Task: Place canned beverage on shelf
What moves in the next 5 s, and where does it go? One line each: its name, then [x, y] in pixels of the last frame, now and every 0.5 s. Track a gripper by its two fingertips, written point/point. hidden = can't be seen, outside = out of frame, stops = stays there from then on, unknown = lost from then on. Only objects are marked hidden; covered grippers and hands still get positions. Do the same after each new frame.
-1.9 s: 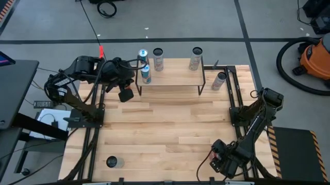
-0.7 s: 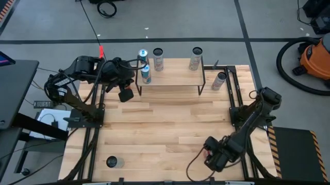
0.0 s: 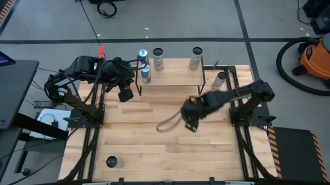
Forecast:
orange Fanta can: hidden hidden [177, 67] [178, 71] [180, 73] stops
robot's right gripper: [190, 122]/[195, 112] [183, 90]/[188, 81] [178, 74]/[182, 65] [180, 77]/[183, 68] [182, 78]/[185, 69] [181, 79]/[184, 69] [181, 79]/[184, 69] [182, 80]/[184, 70] [182, 80]/[184, 69] [183, 79]/[186, 68] [187, 78]/[190, 67]

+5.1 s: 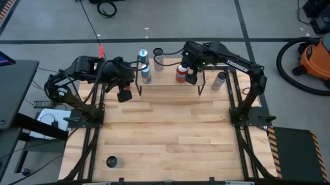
orange Fanta can: [181, 74] [181, 74] [181, 74] [181, 72] [179, 70] [177, 67] [177, 66] [177, 64] stops
robot's right gripper: [187, 79]/[191, 68] [187, 80]/[190, 73] [187, 80]/[187, 80] [185, 76]/[185, 76] [183, 72]/[183, 72] [182, 71]/[182, 71] [179, 69]/[179, 69] [179, 66]/[179, 66] [179, 69]/[179, 69] [185, 79]/[185, 78] [187, 93]/[189, 89]

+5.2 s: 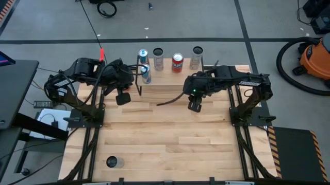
robot's right gripper: [189, 98]/[191, 92] [189, 106]/[190, 99] [170, 116]/[171, 108] [164, 126]/[164, 120] [165, 126]/[164, 116] [160, 129]/[159, 115] [143, 127]/[142, 113] [152, 132]/[153, 119] [182, 117]/[188, 103] [196, 97]/[206, 87] [206, 81]/[219, 74]

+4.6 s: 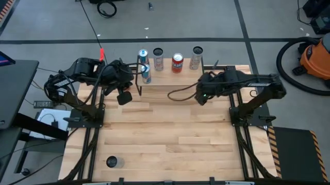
robot's right gripper: [199, 94]/[210, 84] [206, 80]/[220, 74] [213, 79]/[227, 77] [215, 78]/[229, 79] [215, 79]/[228, 81] [214, 77]/[227, 78] [216, 77]/[226, 78] [215, 80]/[224, 80] [212, 84]/[221, 83] [205, 93]/[213, 91] [192, 94]/[197, 91]

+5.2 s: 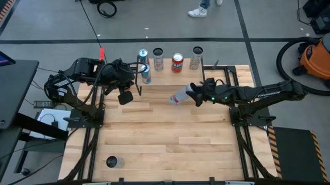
silver can with black top: [183, 95] [173, 83] [164, 72] [164, 75] [165, 75] [165, 74] [163, 75] [163, 75] [164, 75] [167, 74] [168, 74]
robot's right gripper: [186, 91]/[191, 87] [176, 80]/[182, 74] [164, 71]/[171, 65] [163, 74]/[169, 67] [163, 74]/[170, 67] [163, 73]/[170, 66] [162, 72]/[170, 66] [163, 71]/[170, 65] [163, 73]/[170, 67] [166, 74]/[173, 67] [166, 73]/[173, 66]

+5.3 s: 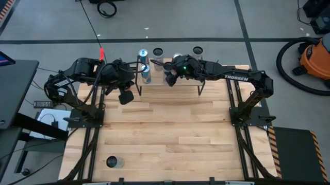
robot's left gripper: [134, 84]/[134, 84] [134, 83]/[134, 84] [134, 84]/[134, 84] [134, 83]/[134, 83] [140, 87]/[140, 88] [148, 88]/[148, 95] [159, 83]/[159, 93] [165, 62]/[168, 70] [169, 59]/[171, 67] [171, 58]/[173, 66] [170, 55]/[173, 63]
robot's right gripper: [165, 73]/[173, 65] [168, 69]/[177, 62] [171, 63]/[178, 55] [173, 76]/[179, 66] [176, 83]/[182, 73] [178, 86]/[183, 74] [179, 87]/[183, 75] [184, 83]/[189, 71] stops

